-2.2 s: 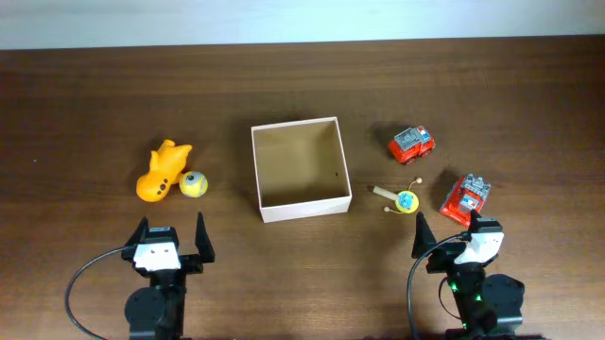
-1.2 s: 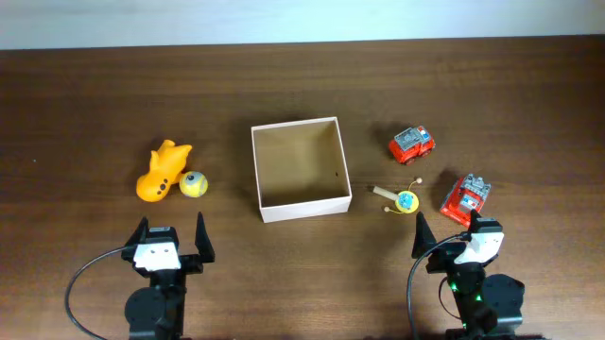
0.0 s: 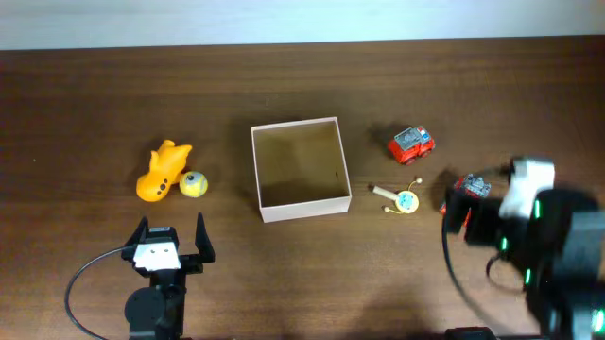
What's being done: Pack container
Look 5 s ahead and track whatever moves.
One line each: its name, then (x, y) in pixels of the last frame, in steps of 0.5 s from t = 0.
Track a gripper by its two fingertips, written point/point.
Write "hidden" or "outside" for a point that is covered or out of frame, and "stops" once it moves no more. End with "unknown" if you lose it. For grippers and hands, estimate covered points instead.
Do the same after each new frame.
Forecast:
robot's right gripper: (448, 189)/(504, 194) (417, 141)/(461, 151) (446, 160)/(485, 190) (464, 167)/(510, 194) (457, 188)/(498, 217) (435, 184)/(470, 215) (431, 191)/(471, 214) (461, 182)/(502, 209) (455, 178)/(496, 200) (448, 182)/(488, 203) (450, 187)/(483, 205)

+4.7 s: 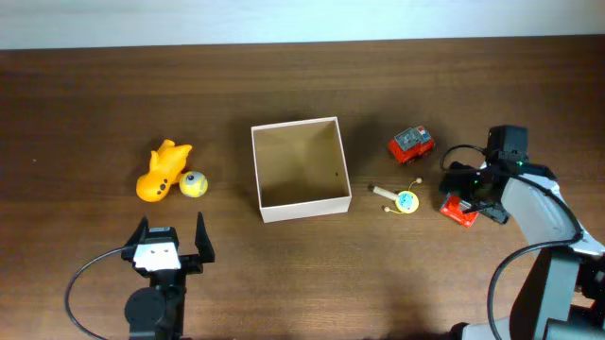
larger red toy fire truck: (465, 199) (465, 199) (464, 199) (464, 199) hidden hidden hidden (336, 129) (324, 148) stops
robot's right gripper: (447, 186)/(486, 207) (450, 187)/(482, 204) (448, 194)/(476, 208) (451, 194)/(473, 206) (455, 183)/(478, 194) (468, 145)/(494, 154) (390, 116)/(417, 115) (315, 135)/(340, 130) (308, 149)/(332, 145) (305, 154)/(328, 151) (304, 152)/(327, 149)

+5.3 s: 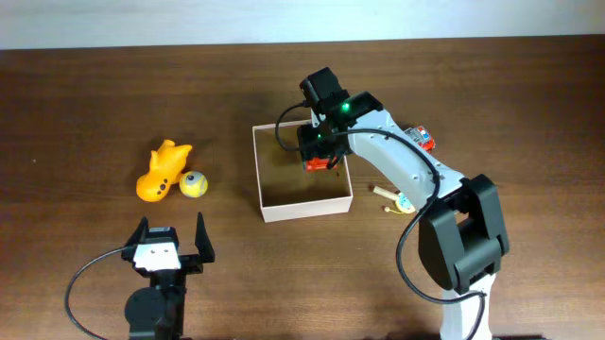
white open cardboard box: (302, 169) (303, 169) (304, 169) (306, 169) (307, 169) (307, 169) (307, 169) (307, 169) (309, 168) (318, 165) (318, 165)
larger red toy fire truck: (320, 148) (320, 149) (320, 149) (314, 153) (310, 155) (310, 155) (311, 156) (314, 157) (319, 158) (333, 153) (336, 151)
robot's right gripper: (303, 150)/(327, 147) (303, 152)/(327, 148) (303, 152)/(328, 148) (300, 152)/(330, 148) (295, 149)/(326, 145) (276, 143)/(296, 139) (278, 163)/(296, 158) (274, 161)/(293, 157) (278, 166)/(296, 162) (292, 148)/(310, 146) (294, 141)/(312, 139)

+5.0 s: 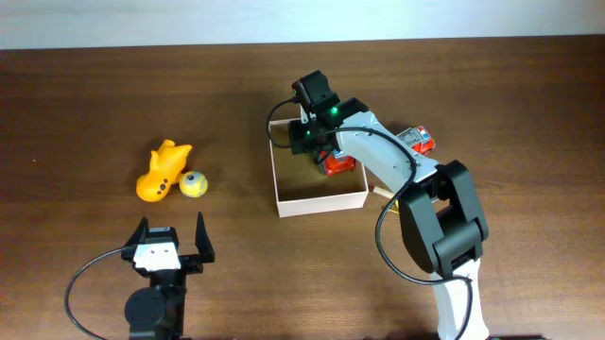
robot's right gripper: (294, 141)/(312, 139) (299, 138)/(317, 134) (291, 150)/(308, 146) (285, 126)/(311, 121) (342, 100)/(373, 104) (411, 112)/(439, 129) (405, 127)/(423, 149) (401, 130)/(421, 155) (399, 135)/(418, 160) (405, 138)/(418, 154) (406, 139)/(419, 151)

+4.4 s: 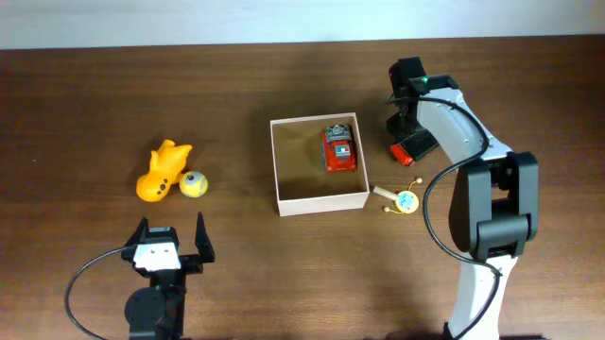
smaller red toy fire truck: (412, 146) (413, 146) (413, 144) (409, 140) (409, 140) (409, 140) (409, 140) (406, 140) (407, 135) (400, 116) (351, 106)
robot's right gripper: (404, 137)/(419, 154) (406, 139)/(419, 151) (405, 139)/(420, 149) (402, 112)/(420, 120) (404, 115)/(428, 125) (397, 127)/(421, 139) (397, 126)/(419, 137) (402, 129)/(414, 135) (402, 130)/(414, 135) (404, 96)/(417, 101) (349, 90)/(364, 91)

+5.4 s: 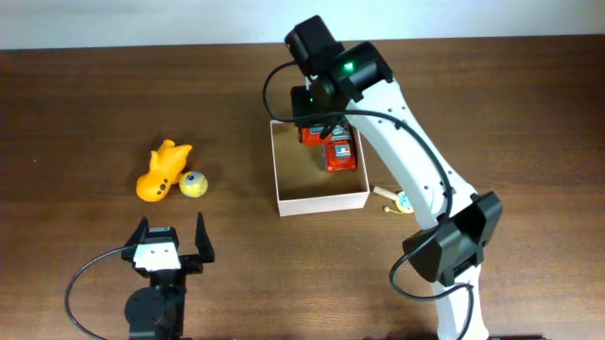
smaller red toy fire truck: (313, 125) (308, 139) (302, 145) (296, 146) stops
robot's right gripper: (305, 117)/(320, 115) (302, 134)/(317, 132) (292, 146)/(306, 144) (286, 142)/(301, 140) (278, 140)/(301, 138) (279, 139)/(303, 136) (299, 126)/(328, 121) (369, 93)/(408, 88) (403, 141)/(437, 134) (410, 170)/(442, 168) (406, 192)/(441, 193)

